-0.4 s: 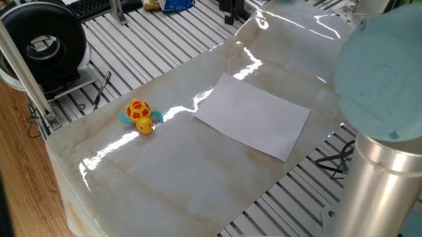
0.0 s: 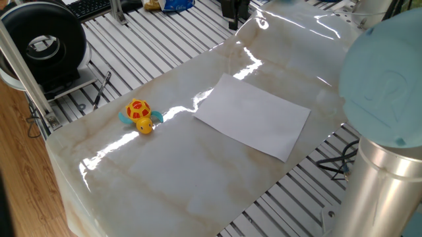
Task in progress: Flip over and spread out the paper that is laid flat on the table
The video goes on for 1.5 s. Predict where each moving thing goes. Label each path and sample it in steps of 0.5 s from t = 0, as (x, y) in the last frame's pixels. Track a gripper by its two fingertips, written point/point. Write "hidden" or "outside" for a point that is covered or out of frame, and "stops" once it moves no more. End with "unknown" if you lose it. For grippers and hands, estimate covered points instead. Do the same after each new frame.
gripper: (232, 28)/(242, 18) (224, 38)/(233, 28) (218, 38)/(227, 30) (214, 37)/(223, 29)

